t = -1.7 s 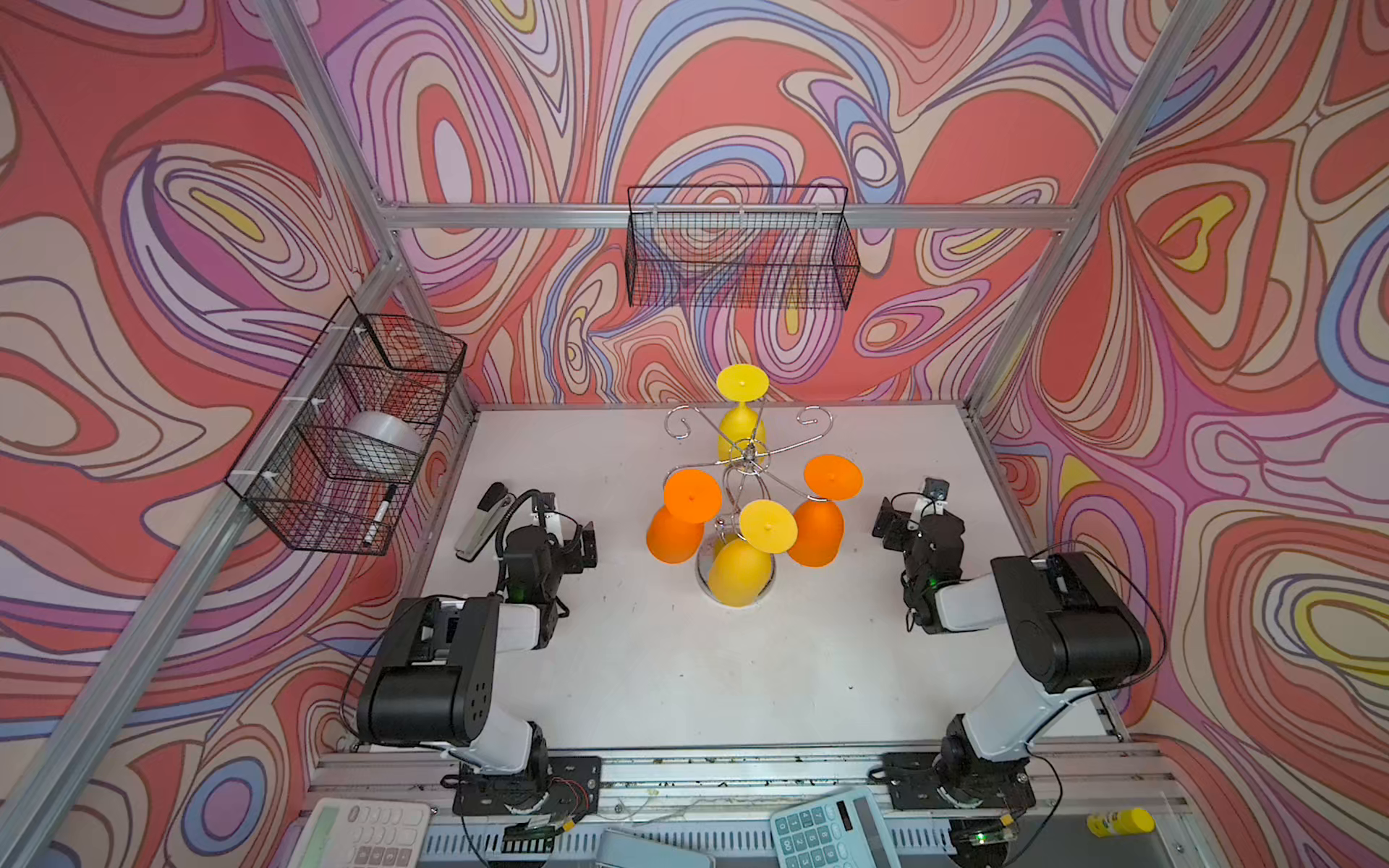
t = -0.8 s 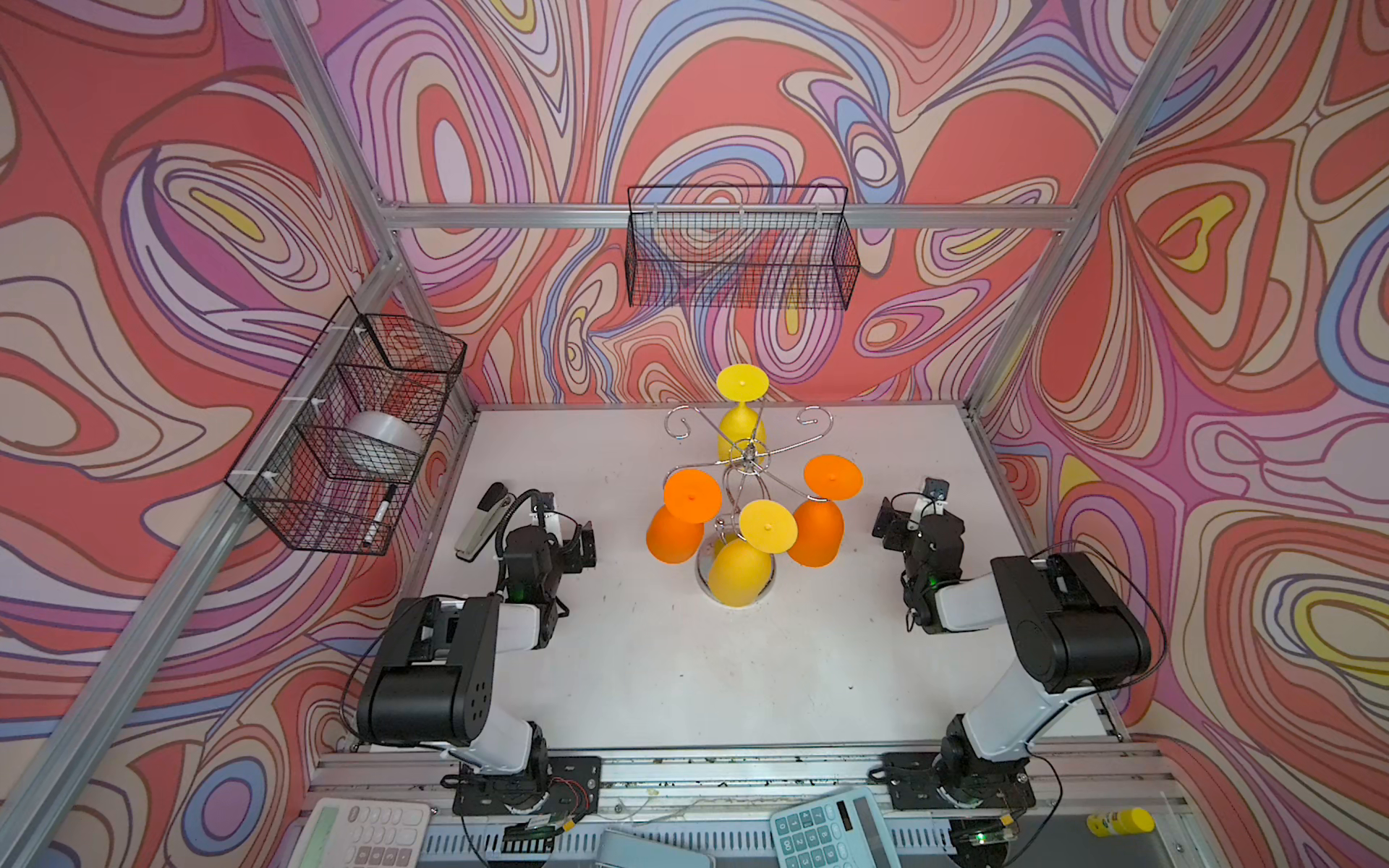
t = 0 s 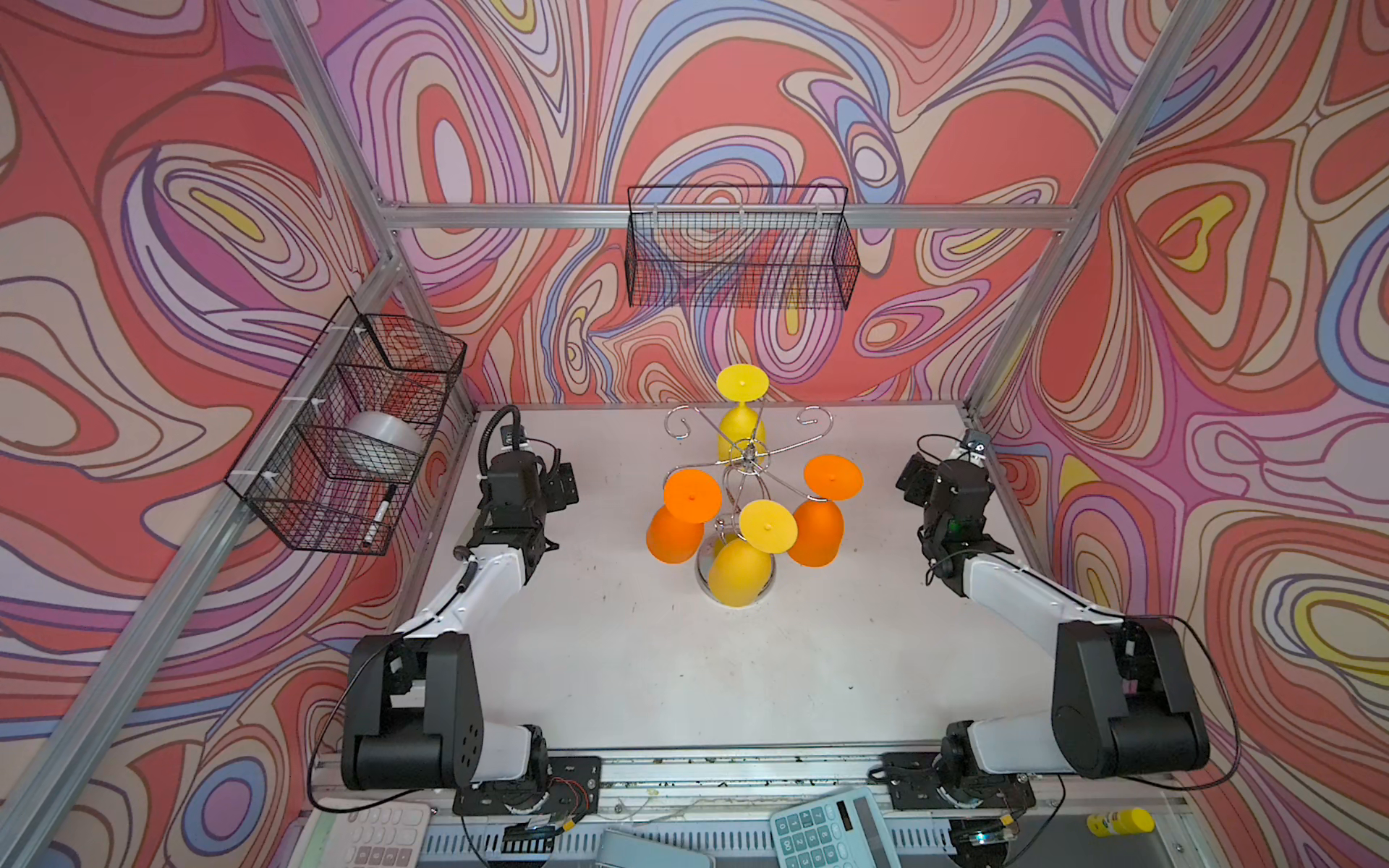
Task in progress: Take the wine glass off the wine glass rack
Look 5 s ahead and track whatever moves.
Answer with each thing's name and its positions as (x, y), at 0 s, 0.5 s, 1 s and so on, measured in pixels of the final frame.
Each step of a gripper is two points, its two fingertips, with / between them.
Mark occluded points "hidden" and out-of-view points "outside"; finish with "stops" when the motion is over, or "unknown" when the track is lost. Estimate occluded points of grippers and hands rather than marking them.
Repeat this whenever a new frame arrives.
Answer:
robot's left gripper: (508, 476)/(562, 467) (496, 454)/(553, 437) (559, 434)/(600, 419) (620, 447)/(635, 425) (635, 441)/(646, 421) (624, 463)/(640, 447) (653, 454)/(669, 442) (658, 434)/(670, 423) (638, 410)/(656, 401) stops
robot's right gripper: (917, 456)/(965, 474) (942, 412)/(991, 435) (917, 383)/(956, 399) (884, 393)/(904, 406) (869, 403)/(885, 414) (852, 442)/(868, 451) (850, 442)/(866, 452) (848, 437)/(863, 447) (845, 451)/(856, 459) stops

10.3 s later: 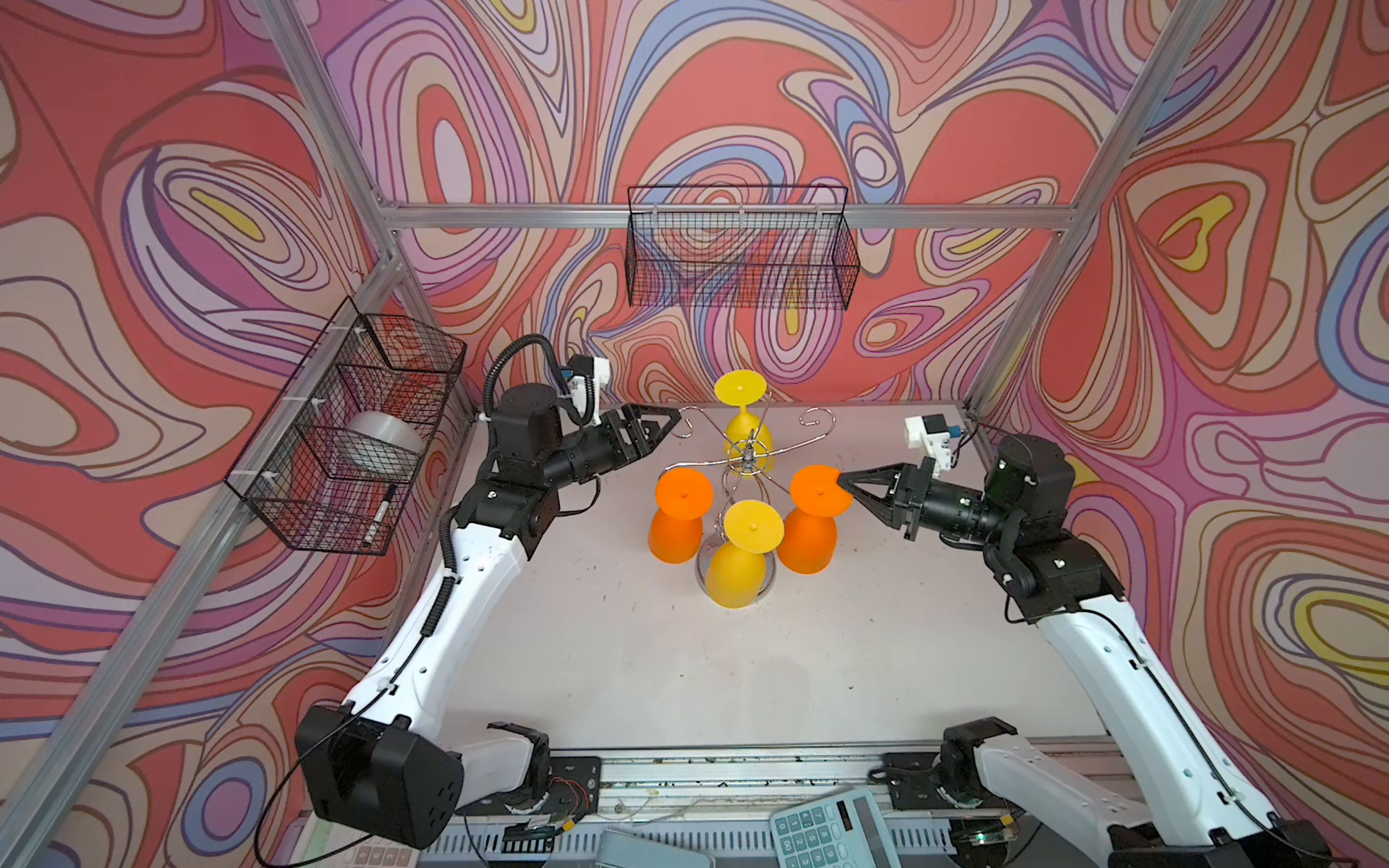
orange wine glass: (814, 521) (805, 514) (797, 497) (801, 481) (823, 469) (869, 453) (910, 446) (916, 408) (905, 310) (844, 286) (811, 255)
robot's left gripper: (659, 426)/(678, 416) (660, 427)/(679, 417) (660, 427)/(679, 418) (659, 431)/(678, 422) (653, 430)/(674, 422) (645, 419)/(669, 411) (645, 394)/(671, 388) (669, 407)/(701, 413) (687, 379)/(718, 389) (708, 348)/(740, 359) (692, 300)/(714, 292)
robot's right gripper: (839, 479)/(839, 479) (827, 472)/(827, 472) (814, 453)/(814, 453) (812, 443)/(812, 443) (827, 432)/(827, 432) (878, 417)/(878, 417) (907, 411)/(907, 411) (910, 404)/(910, 404) (923, 275)/(923, 275) (884, 247)/(884, 247) (861, 229)/(861, 229)

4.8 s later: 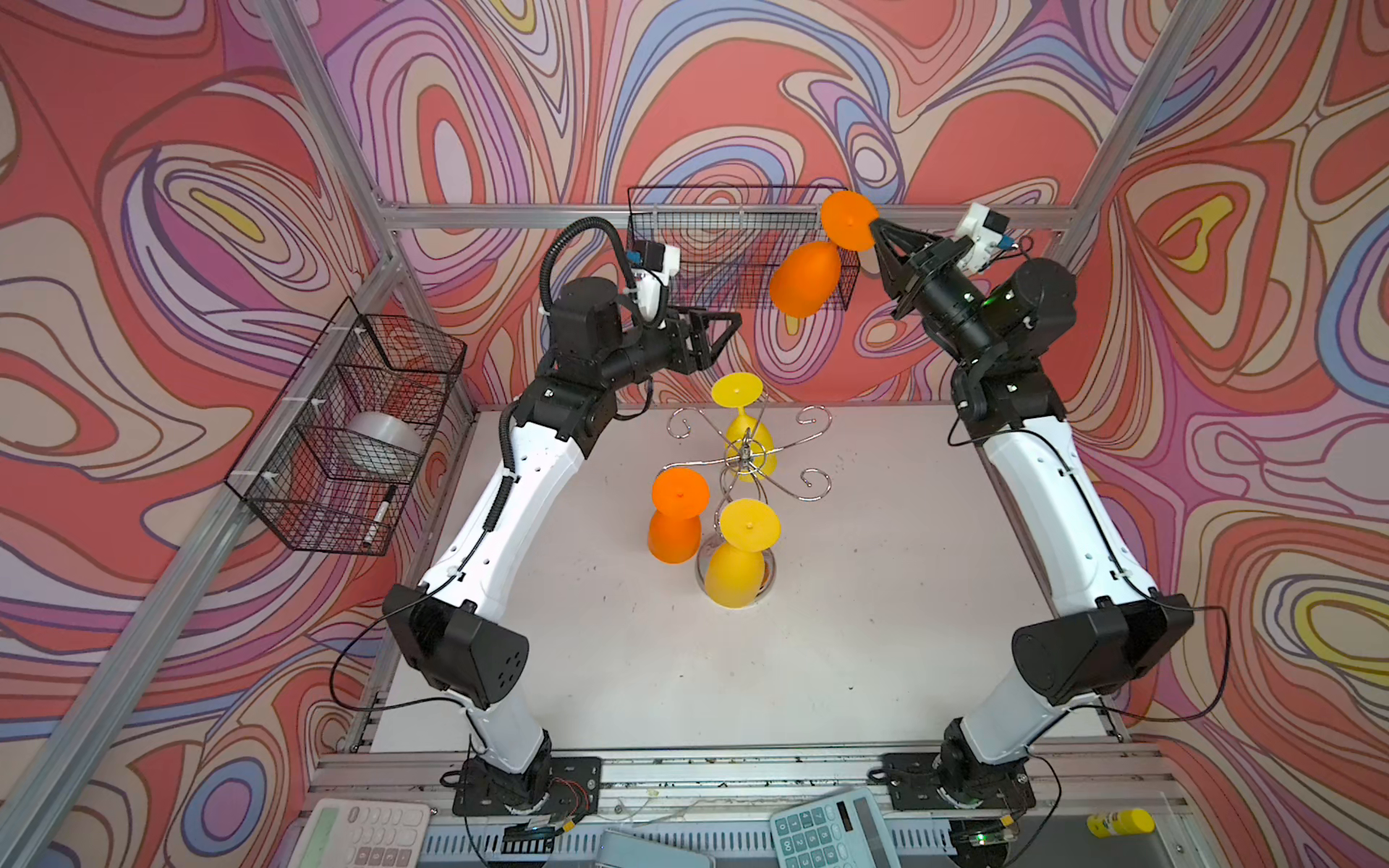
orange wine glass: (823, 256) (787, 252) (757, 254) (747, 270) (747, 290) stops
robot's left gripper: (707, 312)/(737, 318) (694, 309)/(703, 291) (689, 283)/(691, 269) (680, 272)/(677, 260) (681, 303)/(683, 290) (680, 313)/(683, 298) (684, 309)/(686, 292) (690, 322)/(693, 305) (699, 315)/(699, 303) (698, 306)/(698, 303) (697, 297)/(697, 297)
robot's right gripper: (875, 222)/(875, 222) (842, 236)/(842, 236) (824, 230)/(824, 230) (812, 245)/(812, 245) (804, 286)/(804, 286) (809, 292)/(809, 292) stops

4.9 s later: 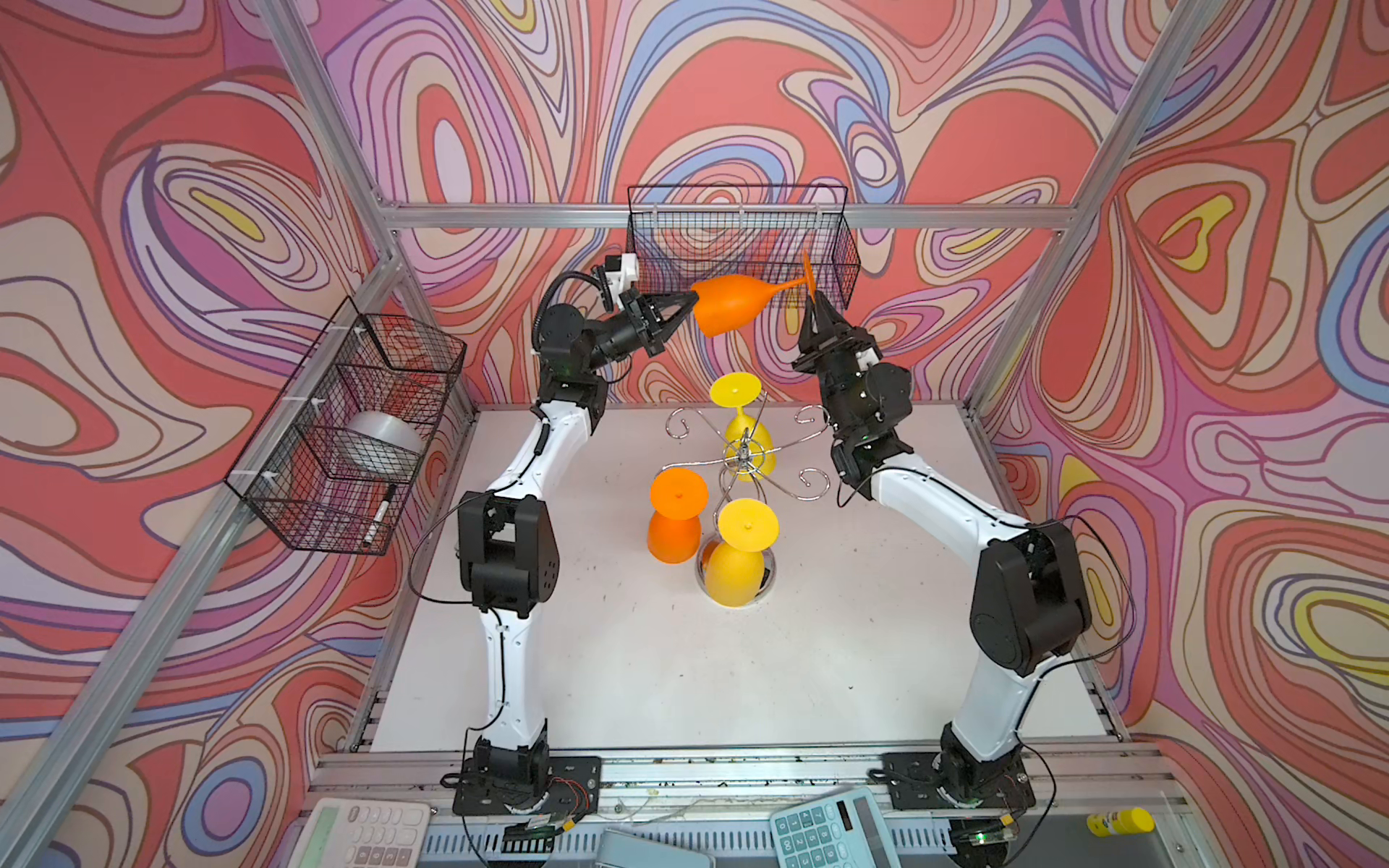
orange wine glass: (749, 297) (747, 303) (743, 307) (734, 306) (705, 309) (664, 334) (631, 384) (603, 423) (579, 457) (570, 474) (569, 476)
robot's left gripper: (698, 299)/(698, 298) (697, 296)/(697, 296) (697, 301)/(697, 301) (685, 297)/(685, 296) (659, 293)/(659, 293) (635, 319)/(635, 319) (614, 377)/(615, 376) (613, 410)/(614, 410) (593, 440)/(595, 440) (588, 455)/(589, 455) (584, 454)/(589, 455)
robot's right gripper: (816, 292)/(811, 296) (814, 296)/(802, 304) (812, 308)/(788, 325) (811, 315)/(783, 337) (828, 321)/(799, 343) (845, 322)/(823, 348) (839, 321)/(840, 351) (837, 356)/(854, 379) (846, 370)/(869, 390) (846, 390)/(871, 407) (845, 390)/(871, 407)

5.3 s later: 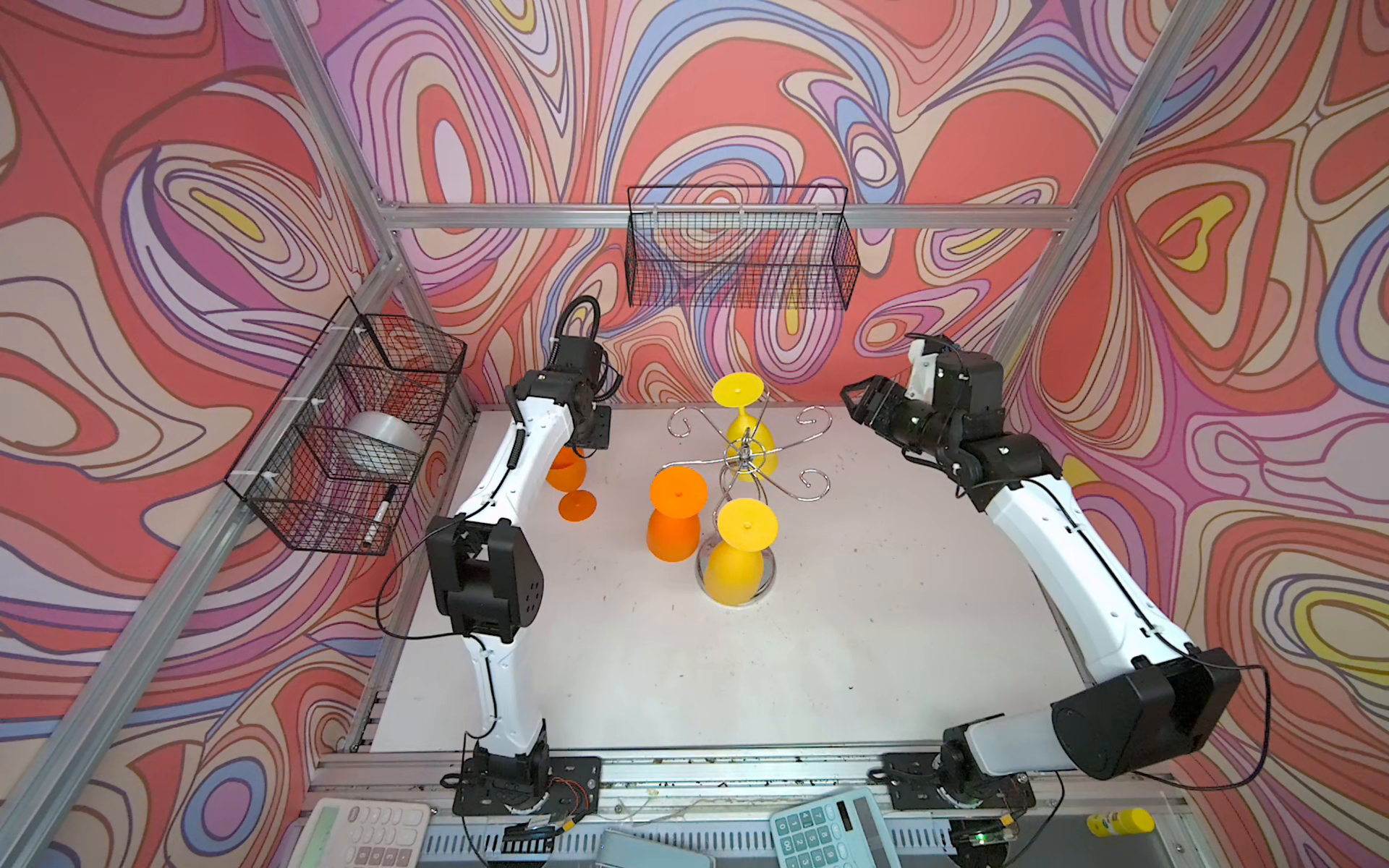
robot's left gripper: (568, 434)/(599, 436) (552, 394)/(603, 394) (549, 388)/(607, 381) (599, 419)/(645, 416) (611, 419)/(652, 417) (612, 413)/(651, 411) (614, 409)/(656, 408) (631, 391)/(670, 388) (666, 378)/(692, 365) (691, 384)/(707, 368) (711, 407)/(725, 390)
robot's right gripper: (844, 390)/(873, 408) (846, 385)/(876, 407) (852, 412)/(862, 441) (838, 438)/(833, 467) (796, 467)/(787, 490) (790, 448)/(779, 469) (804, 428)/(795, 448) (847, 356)/(855, 374) (861, 366)/(880, 380) (850, 382)/(874, 393) (846, 387)/(871, 398)

